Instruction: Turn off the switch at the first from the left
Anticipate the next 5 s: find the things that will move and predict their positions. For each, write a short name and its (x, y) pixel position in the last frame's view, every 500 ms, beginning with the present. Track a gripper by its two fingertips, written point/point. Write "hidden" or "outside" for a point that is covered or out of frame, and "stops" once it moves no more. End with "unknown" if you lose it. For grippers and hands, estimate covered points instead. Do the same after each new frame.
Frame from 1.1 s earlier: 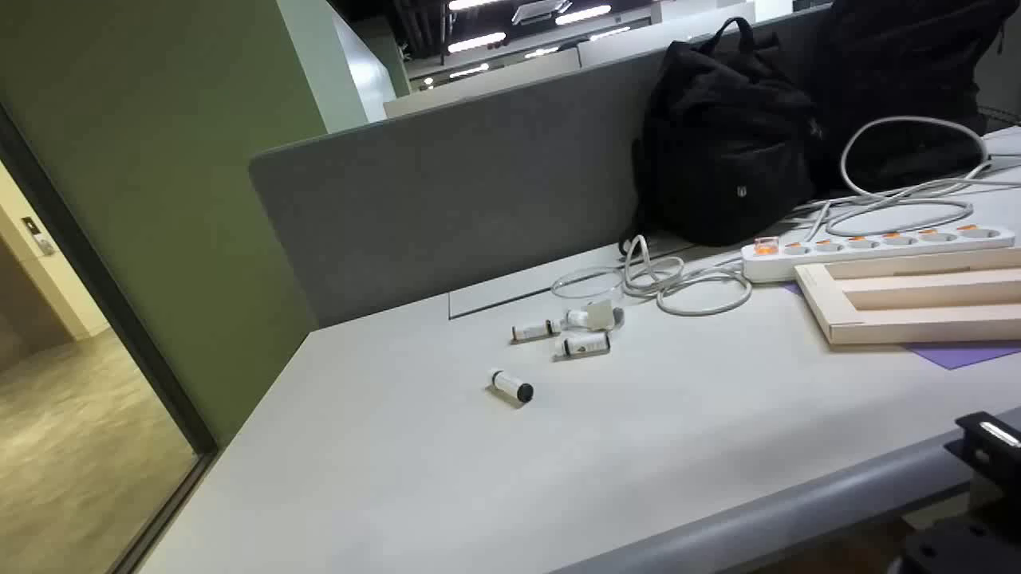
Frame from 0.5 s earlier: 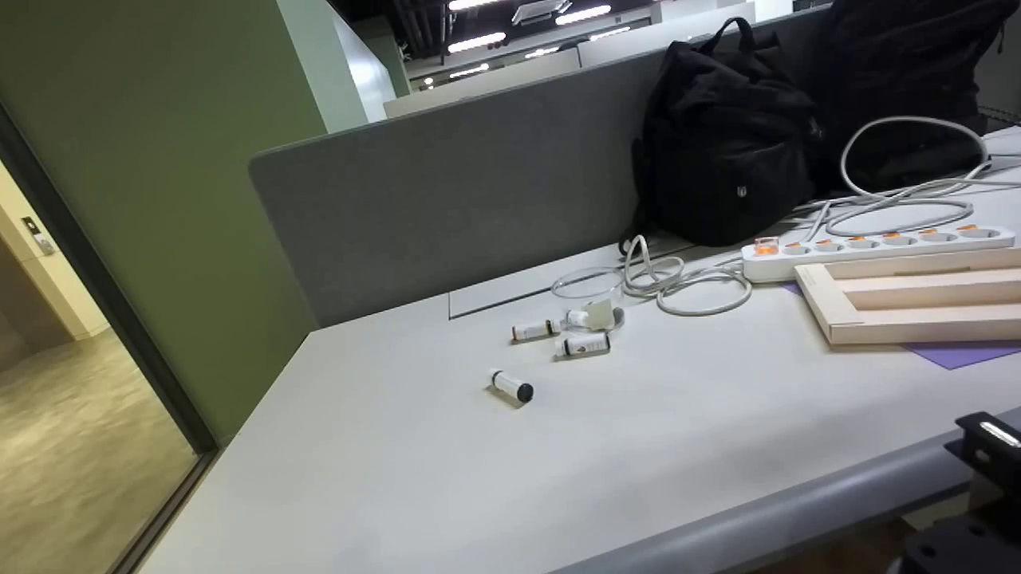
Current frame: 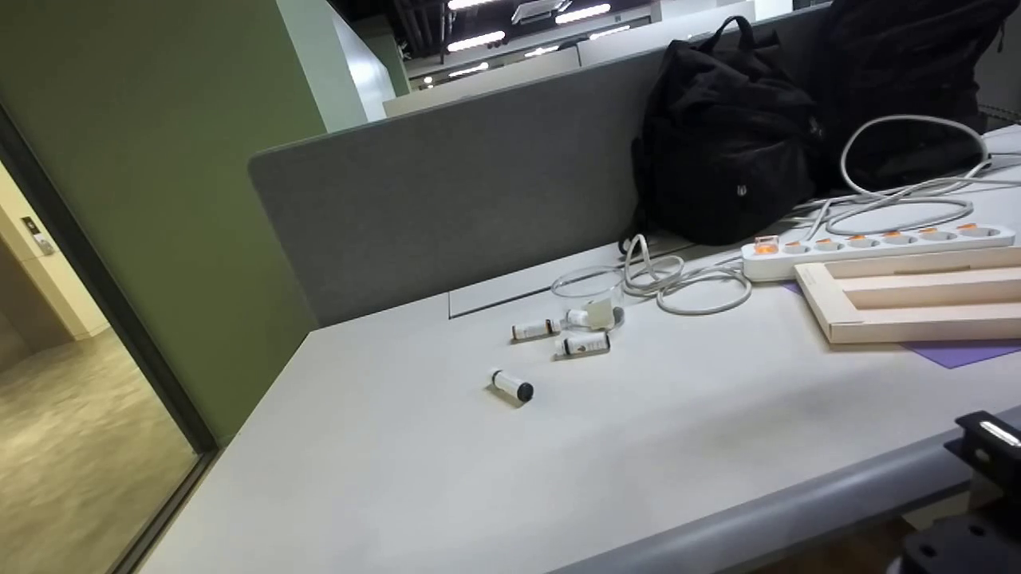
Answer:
black robot gripper: outside outside (747, 46)/(833, 35) (757, 85)/(824, 76) (774, 150)/(810, 145) (779, 196)/(796, 194) (771, 221)/(784, 219) (762, 244)/(772, 243) stops

